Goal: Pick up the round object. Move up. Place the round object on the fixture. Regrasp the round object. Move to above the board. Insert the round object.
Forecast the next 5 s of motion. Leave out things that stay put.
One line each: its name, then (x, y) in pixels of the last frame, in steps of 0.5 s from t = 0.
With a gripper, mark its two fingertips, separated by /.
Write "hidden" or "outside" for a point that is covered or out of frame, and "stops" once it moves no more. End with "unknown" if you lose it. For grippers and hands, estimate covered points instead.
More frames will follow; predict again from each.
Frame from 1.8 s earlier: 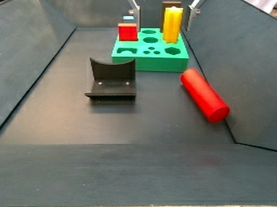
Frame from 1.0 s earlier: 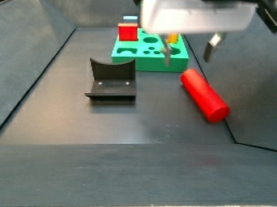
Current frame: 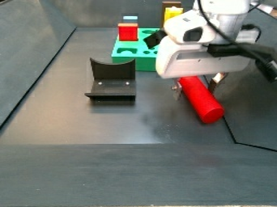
red cylinder: (200, 96) (195, 96) (194, 95) (194, 96) (198, 87) (201, 74) (208, 54) (211, 30) (191, 17) (168, 11) (149, 10)
gripper: (178, 97)/(208, 93) (181, 102)/(199, 99) (183, 100)/(196, 98) (184, 102)/(197, 100) (186, 92)/(200, 90) (188, 78)/(203, 77) (193, 62)/(208, 60) (199, 40)/(216, 39) (175, 23)/(192, 24) (156, 16)/(172, 18) (140, 14)/(156, 16)

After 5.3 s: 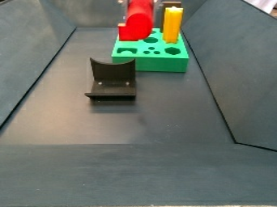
red cylinder: (140, 11) (123, 16) (120, 28) (116, 39) (113, 51) (111, 61) stops
gripper: (130, 18)/(147, 20) (115, 20)/(132, 21) (103, 18)/(119, 19) (105, 32)/(120, 32) (105, 61)/(119, 61) (105, 67)/(118, 67) (95, 64)/(126, 64) (90, 42)/(124, 43) (87, 19)/(123, 18) outside outside

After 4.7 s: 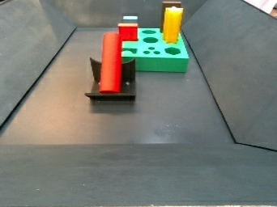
red cylinder: (111, 63) (111, 63) (111, 63) (111, 63) (111, 63) (111, 63) (111, 63) (111, 63) (109, 56) (101, 40) (93, 18)
gripper: outside outside outside outside outside outside (93, 20)/(127, 18) (95, 45)/(127, 44) (103, 50)/(117, 50) (95, 27)/(111, 27) outside

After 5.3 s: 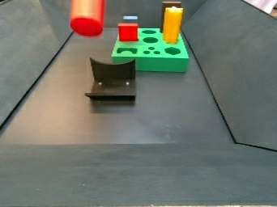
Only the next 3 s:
red cylinder: (88, 5) (114, 1) (139, 0) hidden (145, 1) (148, 10) (153, 22)
gripper: outside outside outside outside outside outside (147, 9)/(158, 9)

